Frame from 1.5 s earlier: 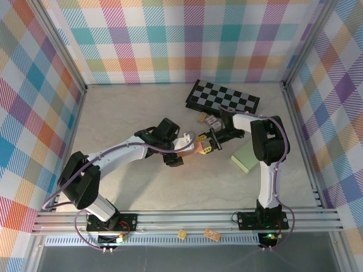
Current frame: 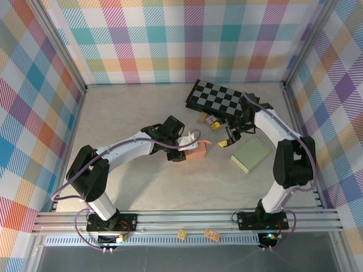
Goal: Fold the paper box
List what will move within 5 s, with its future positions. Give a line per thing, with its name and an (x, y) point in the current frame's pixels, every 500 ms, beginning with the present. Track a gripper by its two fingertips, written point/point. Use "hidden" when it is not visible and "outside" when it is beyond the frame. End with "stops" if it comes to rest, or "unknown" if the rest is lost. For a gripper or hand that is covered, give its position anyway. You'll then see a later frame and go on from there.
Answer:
robot's right gripper: (213, 130)/(218, 143) (219, 125)/(226, 132) (210, 139)/(218, 137) (206, 144)/(212, 140) (206, 144)/(210, 141) (206, 144)/(208, 142) stops

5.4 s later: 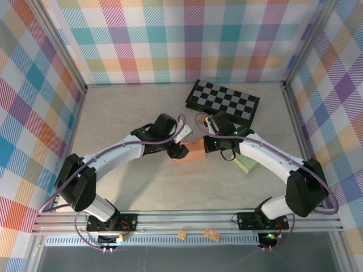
robot's left gripper: (179, 143)/(186, 151) (172, 143)/(174, 143) (172, 151)/(174, 151) (172, 149)/(174, 149) (173, 150)/(173, 150) (175, 149)/(175, 149) (176, 149)/(176, 149) (175, 154)/(175, 154) stops
robot's right gripper: (207, 144)/(207, 144) (208, 144)/(208, 144) (208, 144)/(208, 144) (208, 144)/(208, 144) (207, 143)/(208, 143) (209, 143)/(209, 143) (209, 143)/(209, 143) (208, 144)/(209, 144) (207, 149)/(213, 148) (199, 145)/(210, 151) (203, 139)/(210, 154)

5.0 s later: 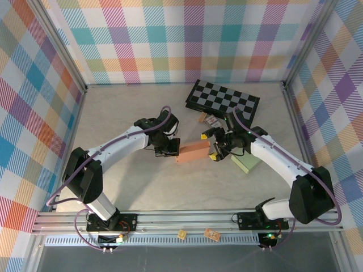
robot's left gripper: (176, 155)/(176, 155) (176, 155)/(177, 155) (175, 153)/(180, 152) (177, 148)/(182, 144) (172, 153)/(177, 147) (174, 152)/(177, 148) (175, 153)/(177, 151) (174, 154)/(178, 150) (175, 154)/(178, 151) (173, 159)/(175, 156) (173, 153)/(176, 150)
robot's right gripper: (203, 139)/(210, 154) (206, 139)/(210, 151) (206, 142)/(209, 148) (206, 143)/(209, 149) stops

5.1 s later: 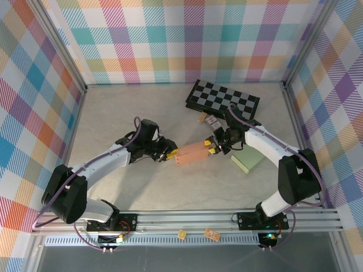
salmon pink paper box: (192, 153) (192, 153) (192, 153) (192, 153) (192, 153) (191, 152) (190, 153) (176, 144) (173, 144) (174, 147) (174, 151)
robot's left gripper: (174, 153)/(177, 150) (175, 154)/(177, 152) (175, 155)/(176, 154) (175, 155)/(176, 155) (175, 155)/(176, 154) (176, 155)/(178, 153) (171, 136)/(174, 134) (162, 141)/(165, 138) (161, 137)/(164, 134) (161, 138)/(164, 135) (132, 135)/(146, 122)
robot's right gripper: (206, 146)/(209, 150) (206, 146)/(209, 150) (206, 146)/(209, 150) (207, 147)/(209, 150) (201, 146)/(210, 161) (191, 140)/(197, 154) (191, 149)/(195, 157) (176, 138)/(179, 145) (174, 144)/(180, 154) (189, 145)/(202, 159) (230, 116)/(251, 122)

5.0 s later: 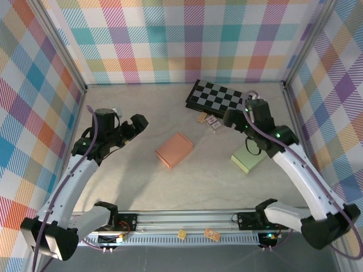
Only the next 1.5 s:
robot's left gripper: (131, 135)/(145, 122) (95, 149)/(116, 141) (108, 141)/(127, 136) (111, 142)/(130, 138)
robot's right gripper: (231, 116)/(252, 122) (245, 142)/(266, 143) (240, 135)/(258, 136) (241, 132)/(259, 132)

